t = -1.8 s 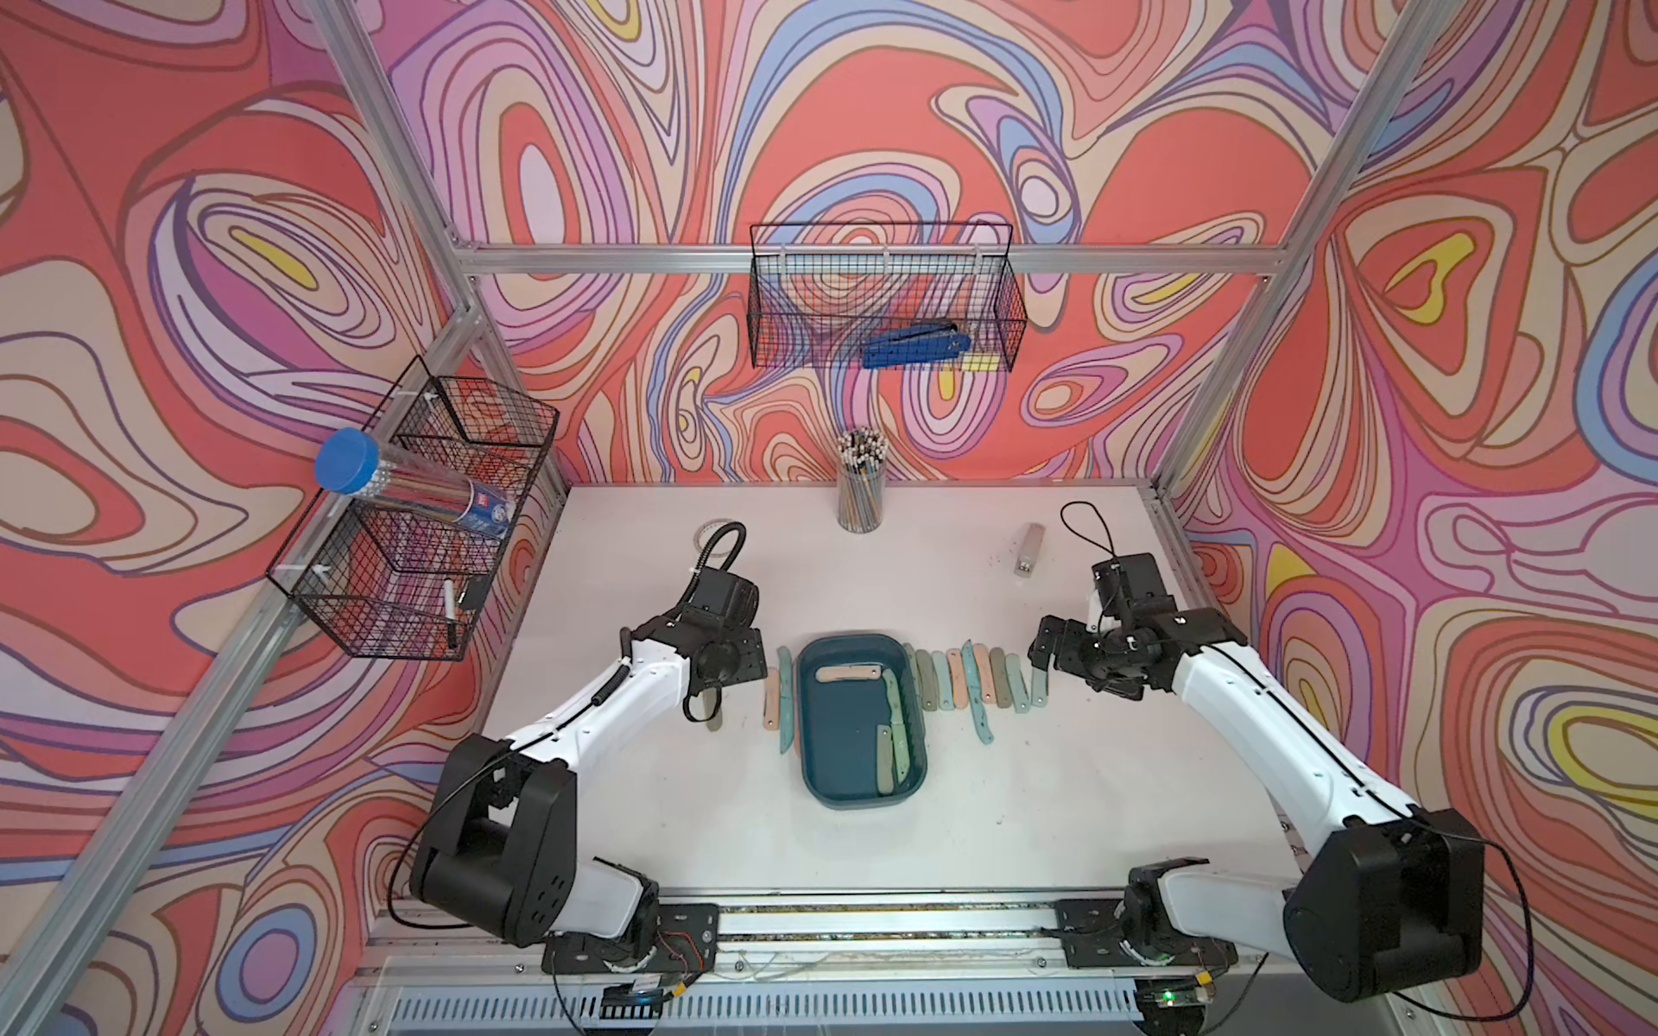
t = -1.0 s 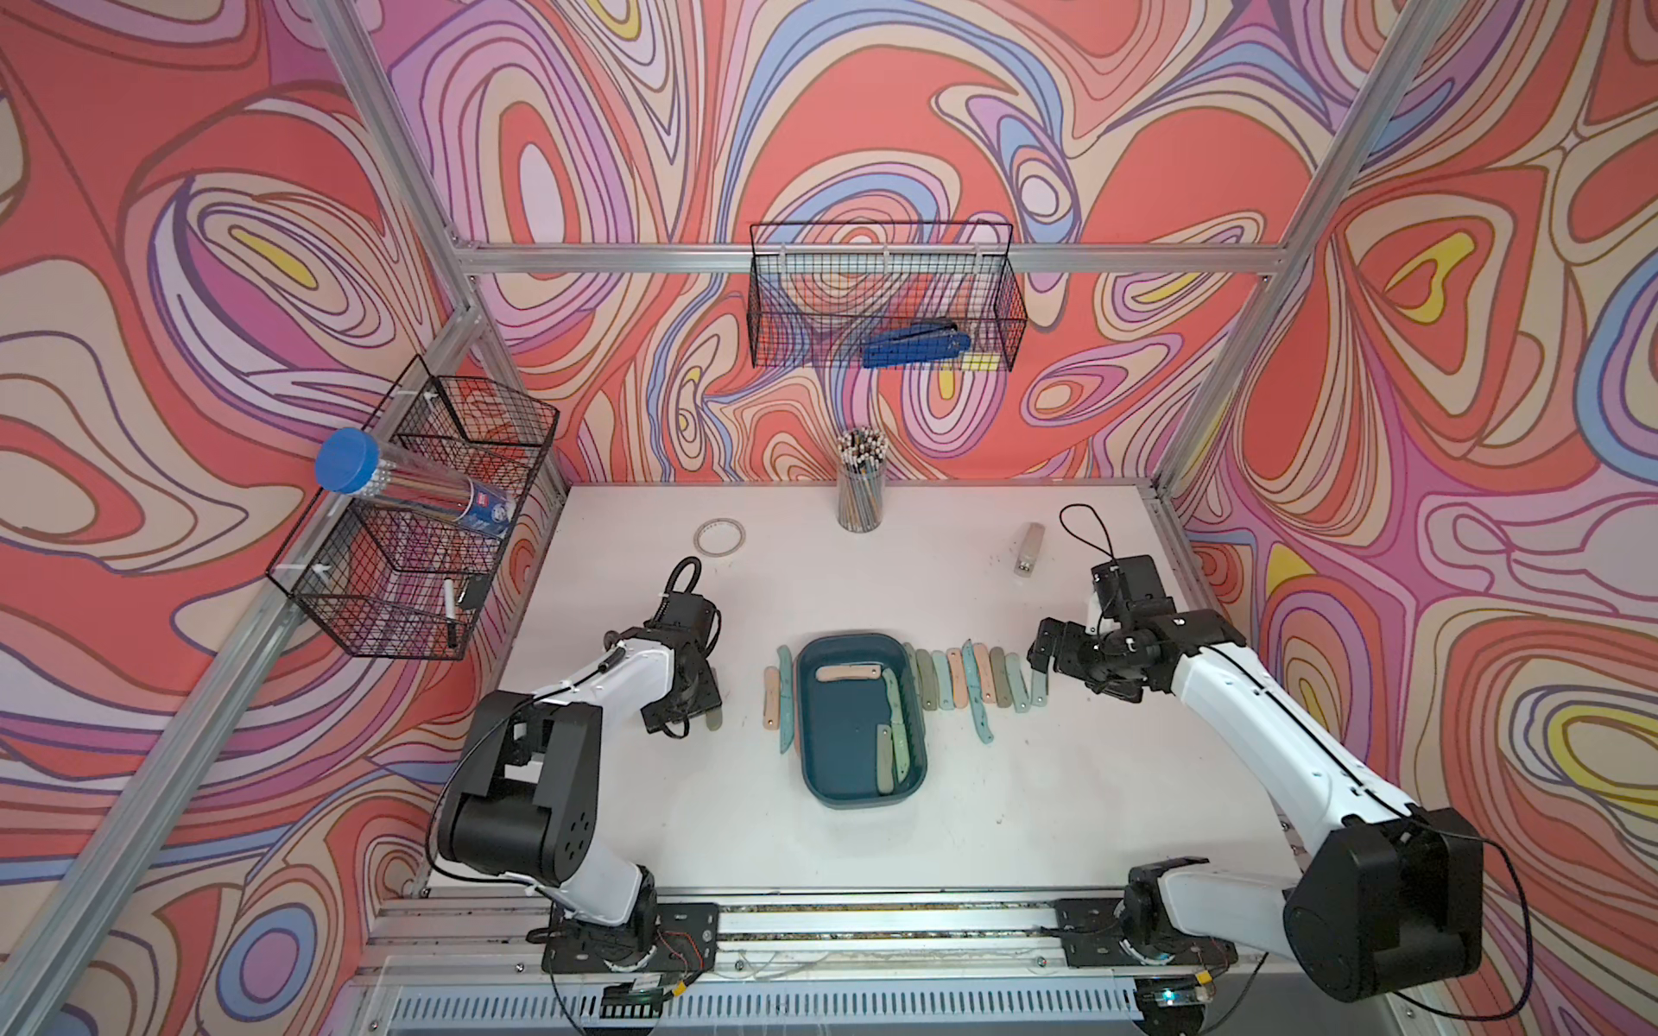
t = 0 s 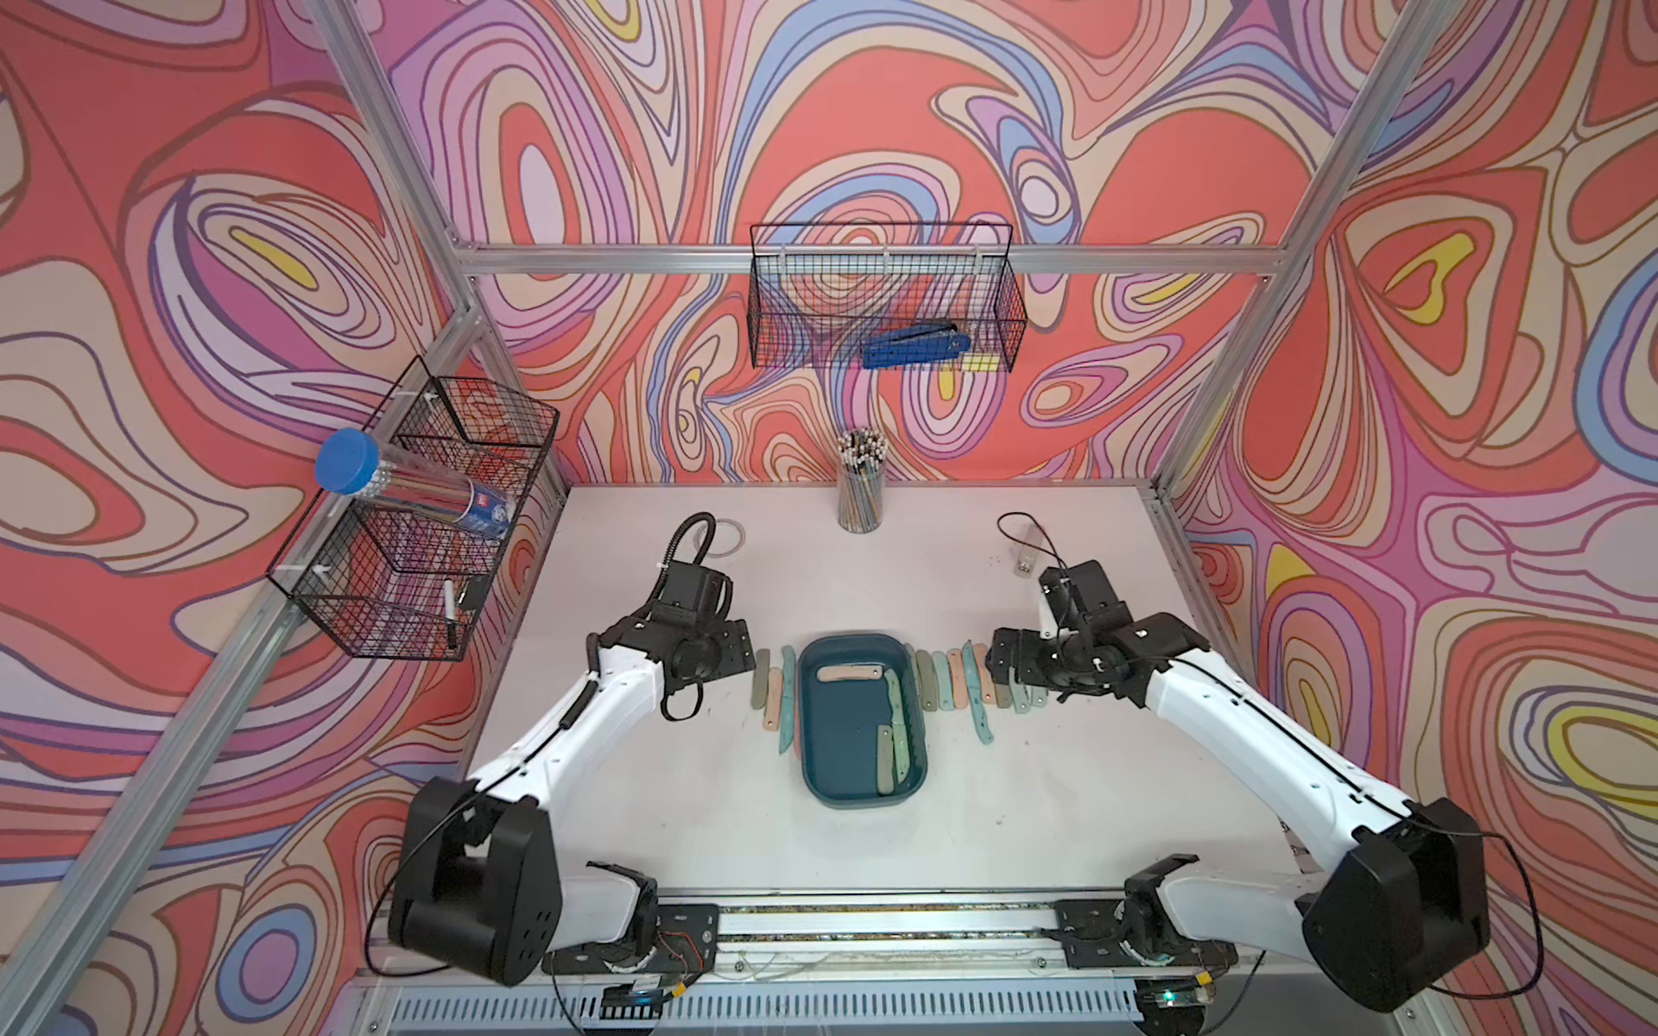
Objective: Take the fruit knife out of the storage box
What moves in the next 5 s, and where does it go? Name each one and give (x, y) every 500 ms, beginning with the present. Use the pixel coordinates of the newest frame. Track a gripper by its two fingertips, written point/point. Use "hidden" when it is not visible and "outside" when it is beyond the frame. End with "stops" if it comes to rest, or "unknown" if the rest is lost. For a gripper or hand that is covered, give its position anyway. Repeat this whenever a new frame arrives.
green folding knife: (883, 759) (883, 759) (883, 759) (883, 759) (883, 759) (879, 750) (873, 736) (873, 736) (873, 730) (886, 694) (993, 664)
robot's left gripper: (695, 663)/(746, 649) (677, 632)/(747, 622) (674, 656)/(744, 651) stops
robot's right gripper: (988, 661)/(1052, 669) (867, 667)/(923, 652) (844, 716)/(885, 705) (856, 765)/(892, 759) (852, 769)/(885, 765) (832, 747)/(873, 741) (847, 741)/(888, 737) (865, 735)/(879, 734) (866, 732)/(878, 731) (864, 697)/(877, 695) (989, 630)/(1003, 632)

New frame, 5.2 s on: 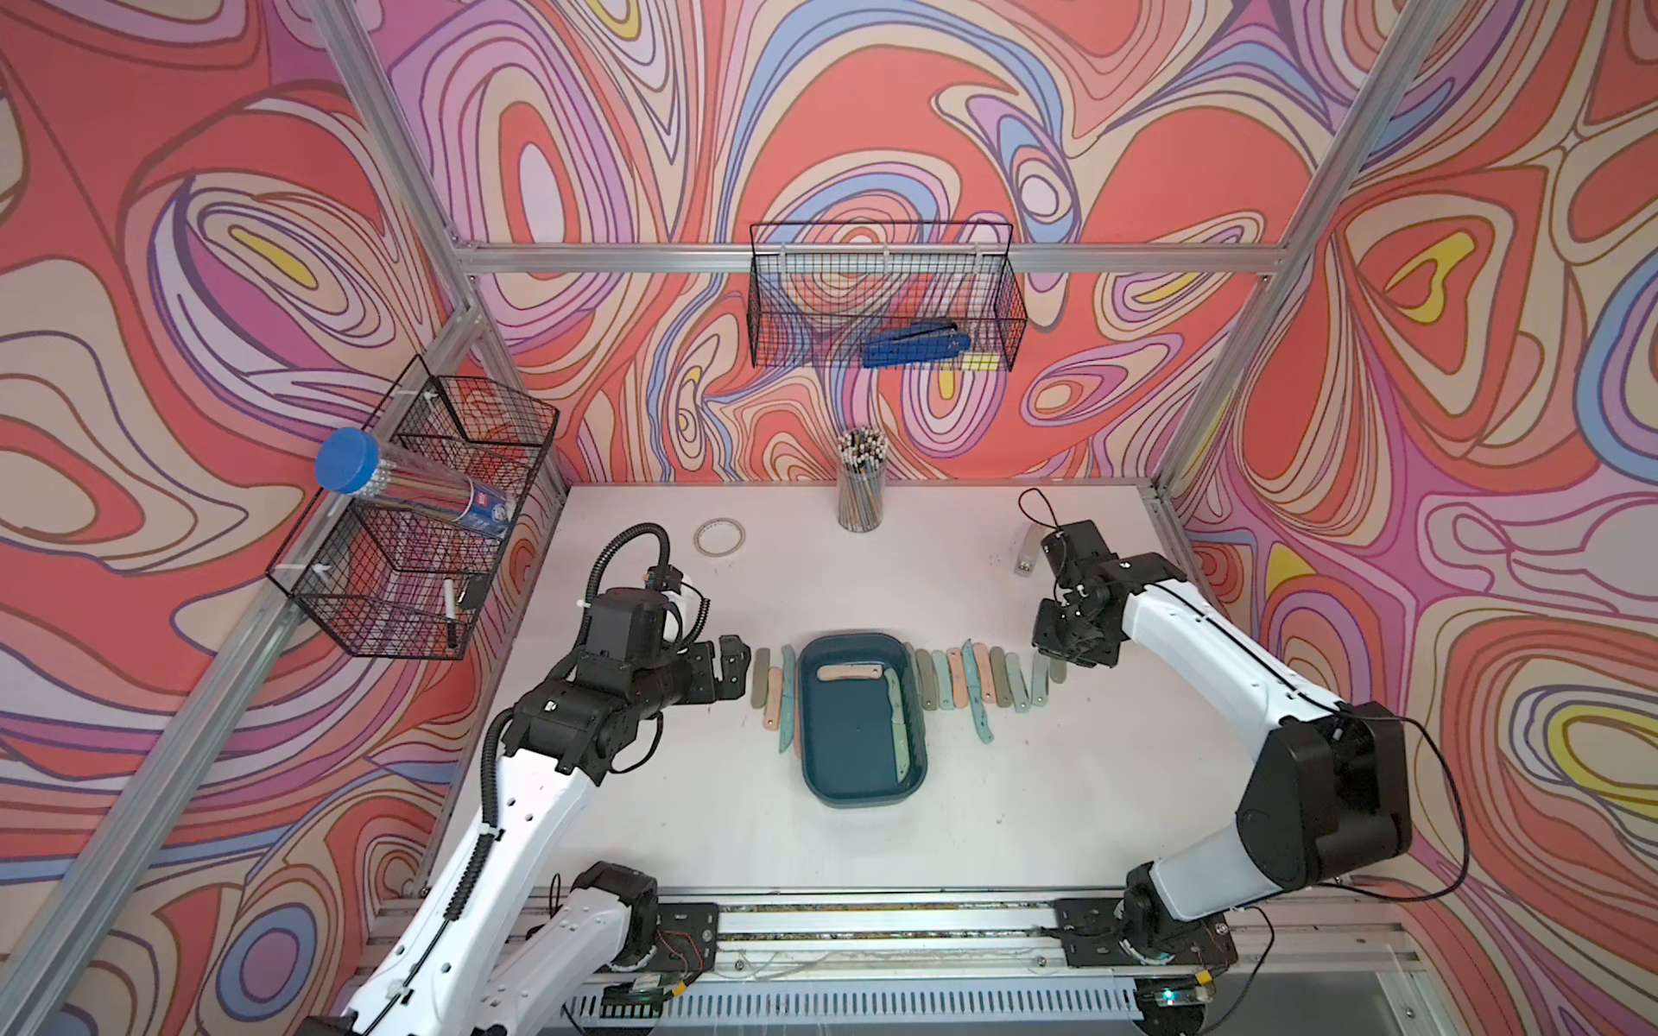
robot's right gripper: (1052, 651)/(1065, 654) (1056, 685)/(1069, 689) (1052, 688)/(1065, 691) (1043, 681)/(1063, 685) (1043, 643)/(1067, 648) (921, 659)/(948, 658) (865, 706)/(895, 703) (874, 724)/(905, 719) (851, 722)/(882, 719) (854, 711)/(884, 711) (867, 707)/(880, 707)

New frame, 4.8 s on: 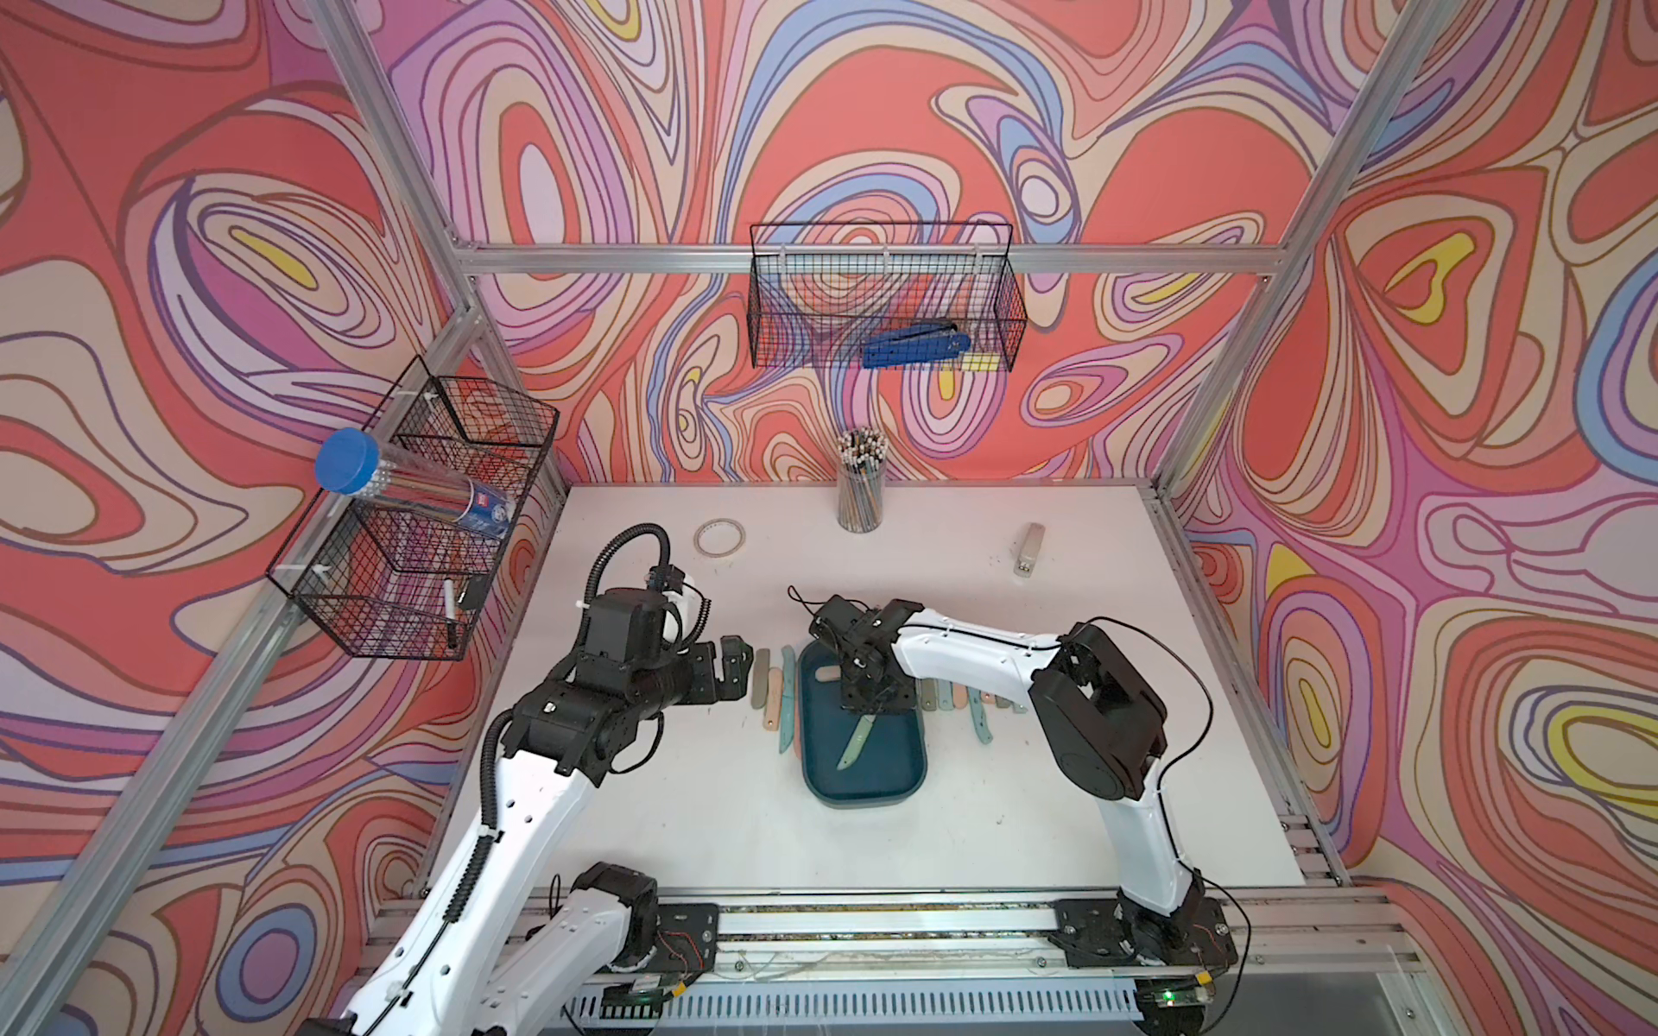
long green fruit knife: (865, 723) (873, 725) (877, 710) (929, 677) (1031, 675) (1075, 691) stops
robot's left gripper: (683, 657)/(751, 653) (683, 657)/(751, 653) (683, 658)/(752, 655) (683, 658)/(752, 655) (686, 658)/(754, 656) (686, 658)/(754, 655) (686, 658)/(754, 656) (692, 658)/(760, 657) (769, 668)/(830, 684) (849, 653)/(879, 668) (850, 666)/(877, 683)
robot's right gripper: (863, 706)/(884, 707) (870, 706)/(882, 706) (877, 684)/(889, 684) (901, 658)/(912, 659) (1060, 652)/(1072, 655) (1075, 682)/(1087, 683) (1061, 673)/(1074, 674) (1062, 638)/(1085, 641) (1060, 650)/(1085, 657) stops

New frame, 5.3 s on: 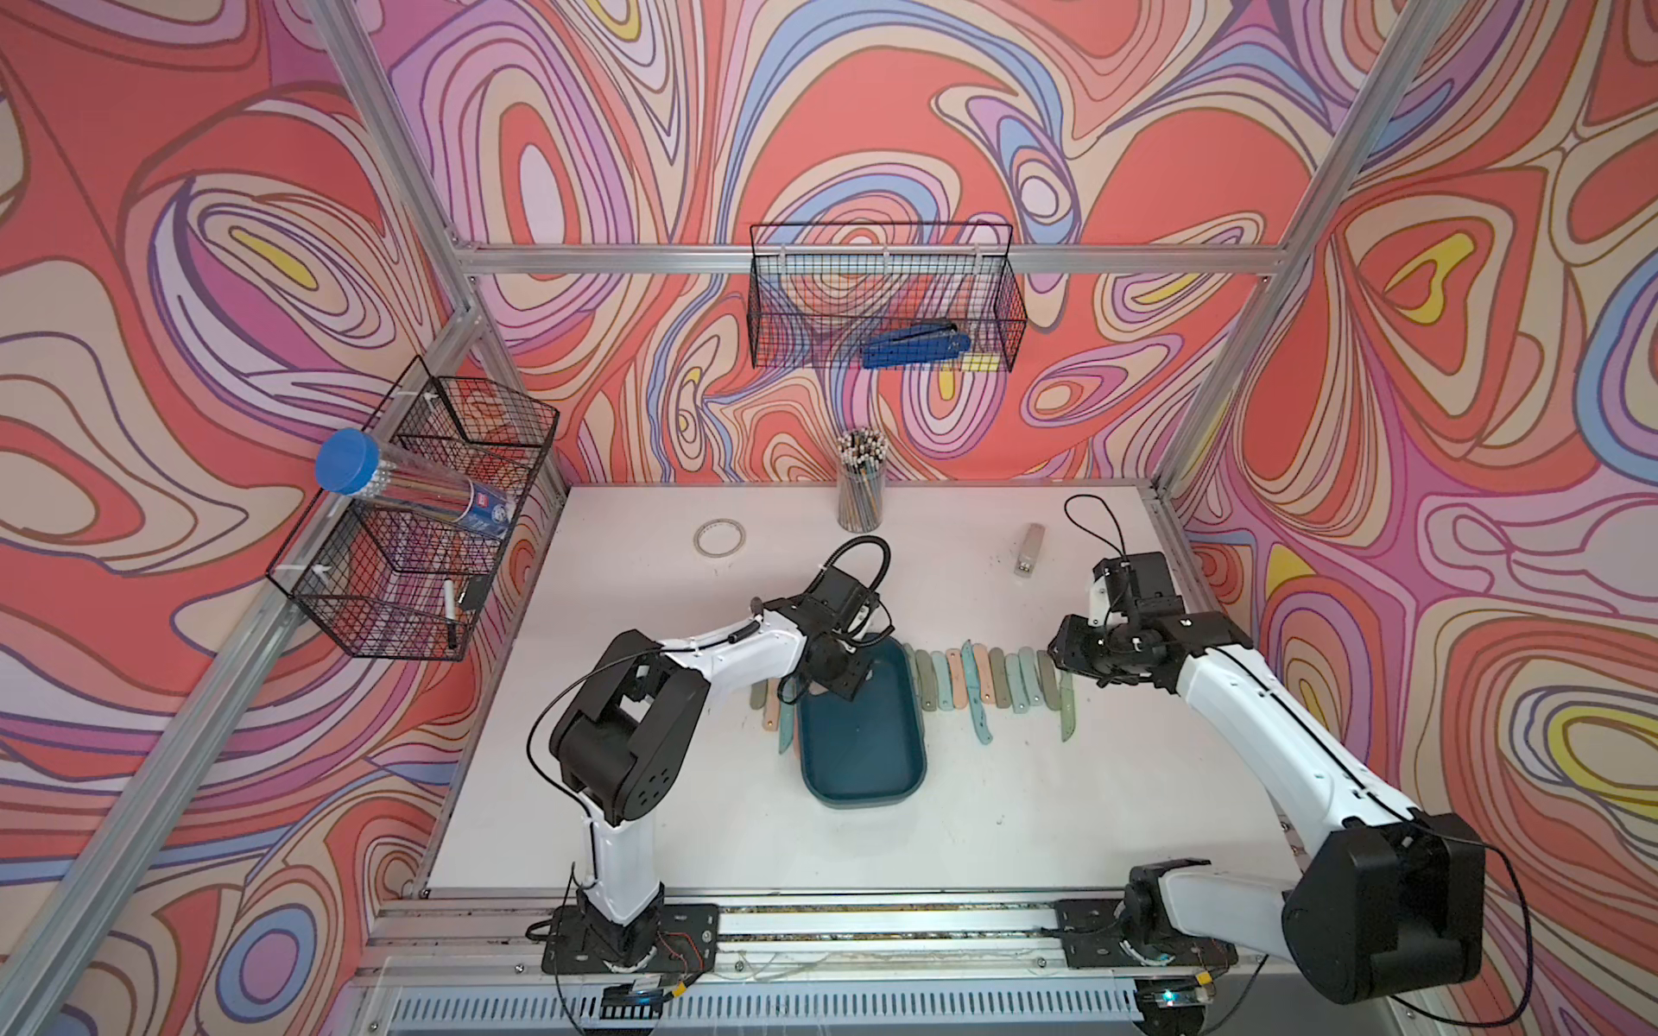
robot's left gripper: (834, 666)/(863, 683) (827, 675)/(854, 689) (844, 687)/(860, 696) (849, 691)/(860, 698) (853, 652)/(878, 668) (831, 688)/(864, 710) (836, 696)/(859, 712) (839, 697)/(852, 707) (845, 656)/(860, 664) (745, 653)/(761, 655) (814, 650)/(850, 660)
robot's right gripper: (1050, 649)/(1075, 657) (1050, 649)/(1075, 657) (1049, 648)/(1075, 655) (1049, 646)/(1075, 654) (1049, 647)/(1075, 654) (1048, 646)/(1075, 654) (1048, 647)/(1075, 654) (1048, 647)/(1075, 654) (1047, 648)/(1074, 656) (1046, 650)/(1072, 657) (1011, 649)/(1041, 653)

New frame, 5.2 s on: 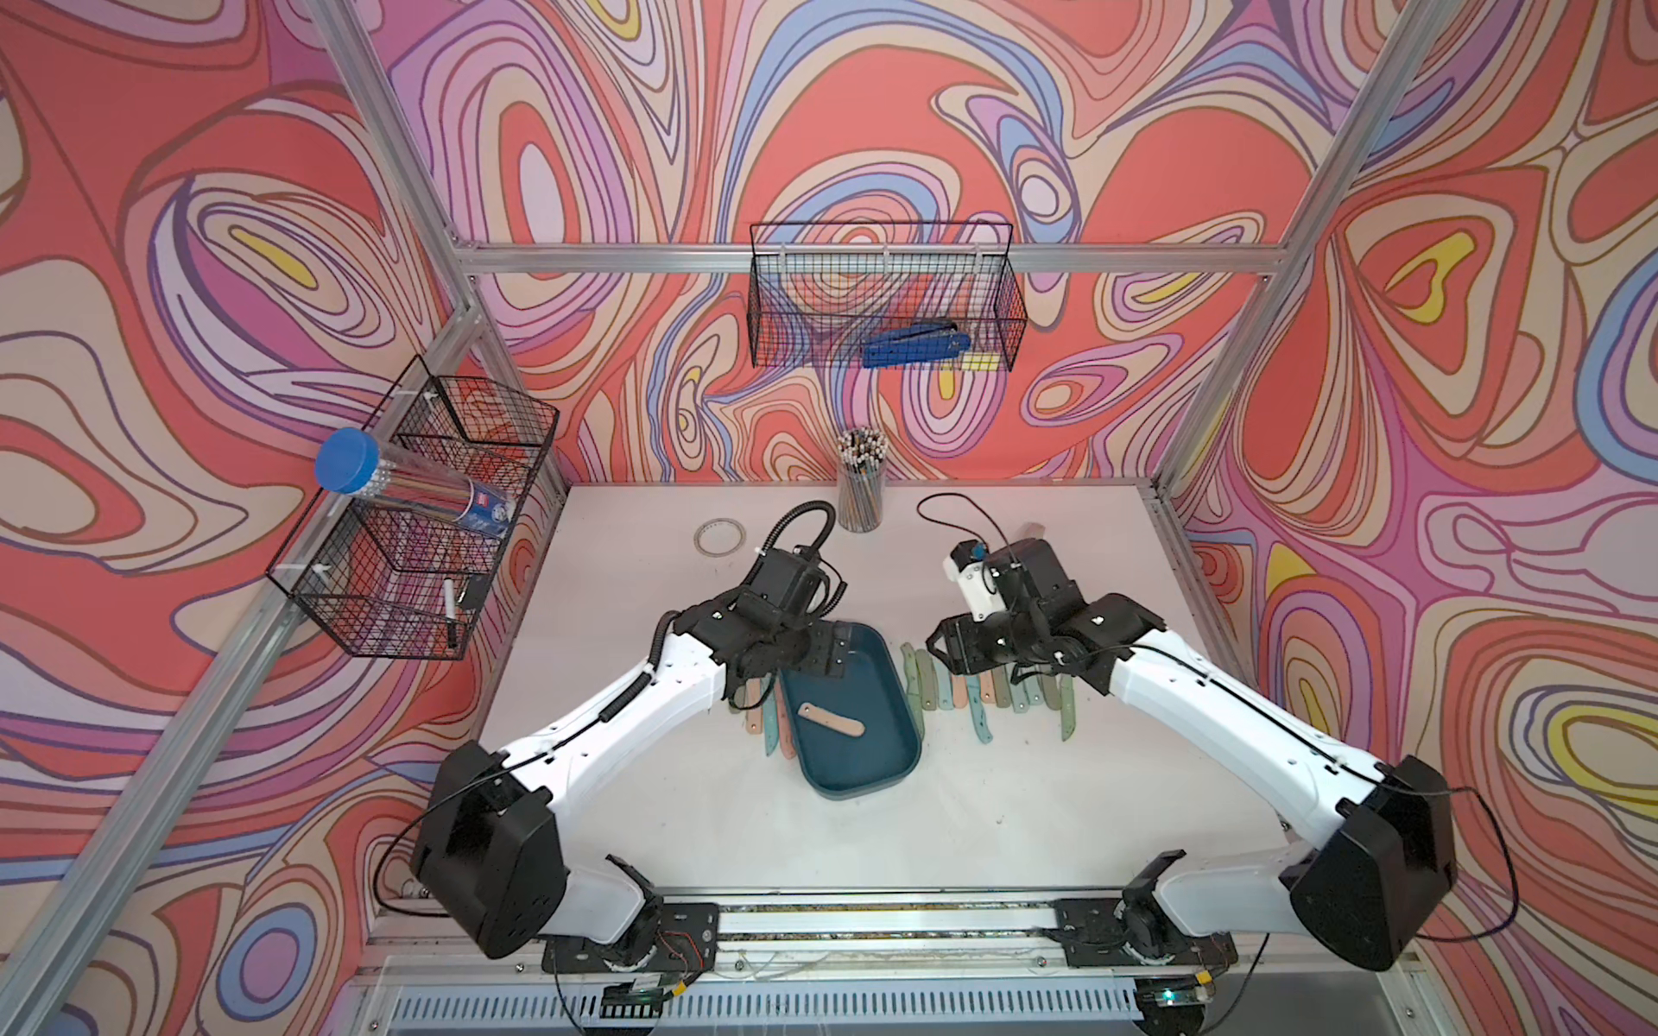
peach folding knife: (832, 720) (832, 720) (832, 720) (835, 720) hidden hidden hidden (1092, 682) stops
robot's left gripper: (786, 634)/(845, 645) (663, 657)/(734, 643) (639, 660)/(713, 643) (640, 661)/(715, 645) (643, 664)/(717, 648) (655, 669)/(728, 654) (666, 669)/(737, 655) (667, 671)/(737, 656) (669, 672)/(739, 658) (703, 688)/(771, 681) (759, 710)/(807, 713)
robot's right gripper: (927, 647)/(957, 638) (831, 706)/(857, 681) (824, 734)/(844, 707) (832, 727)/(843, 714) (831, 723)/(841, 714) (904, 630)/(916, 626) (1086, 655)/(1100, 659) (1085, 683)/(1099, 686) (1081, 689)/(1096, 692) (1083, 663)/(1106, 669) (1086, 637)/(1111, 645)

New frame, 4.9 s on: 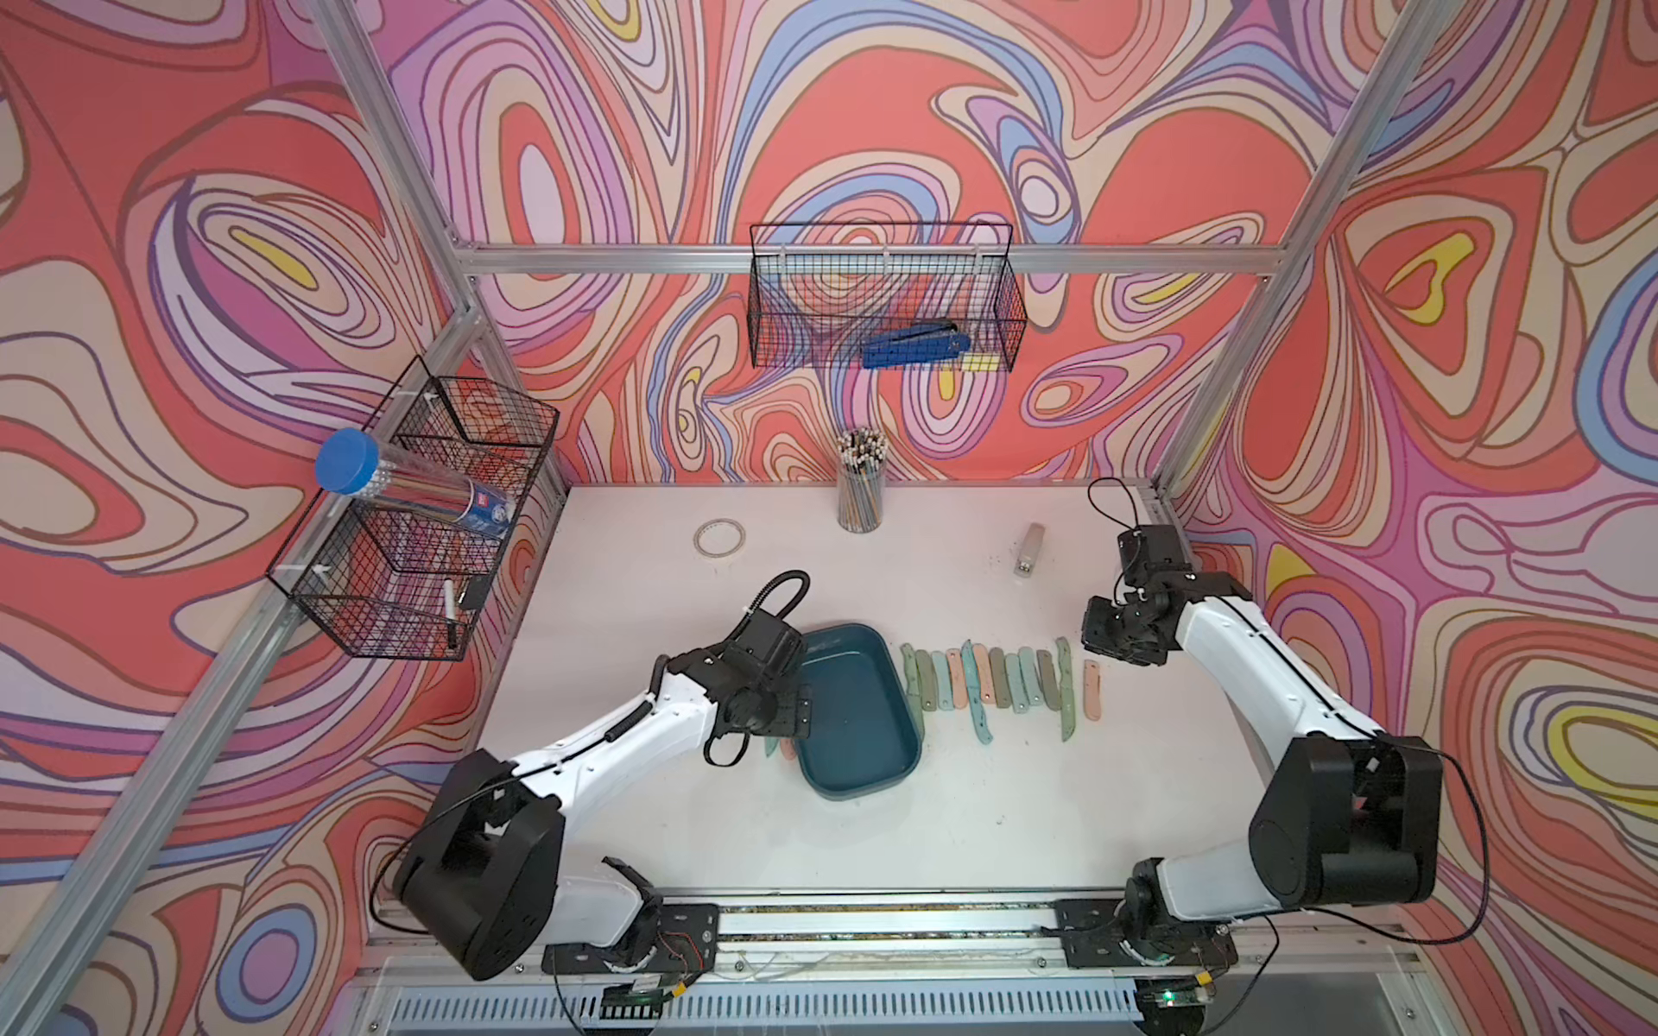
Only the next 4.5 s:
robot's left gripper: (745, 712)/(804, 714) (765, 702)/(793, 705) (762, 696)/(778, 698) (782, 703)/(801, 705) (795, 698)/(815, 700) (767, 644)/(835, 649) (696, 597)/(764, 589) (670, 578)/(738, 567) (639, 618)/(709, 605) (613, 655)/(681, 642)
robot's right gripper: (1087, 641)/(1112, 648) (1084, 638)/(1109, 646) (1084, 637)/(1110, 645) (1083, 636)/(1110, 645) (1083, 636)/(1110, 644) (1073, 622)/(1101, 631) (1066, 599)/(1114, 610) (1049, 589)/(1104, 595) (1067, 584)/(1129, 594) (1055, 606)/(1118, 614)

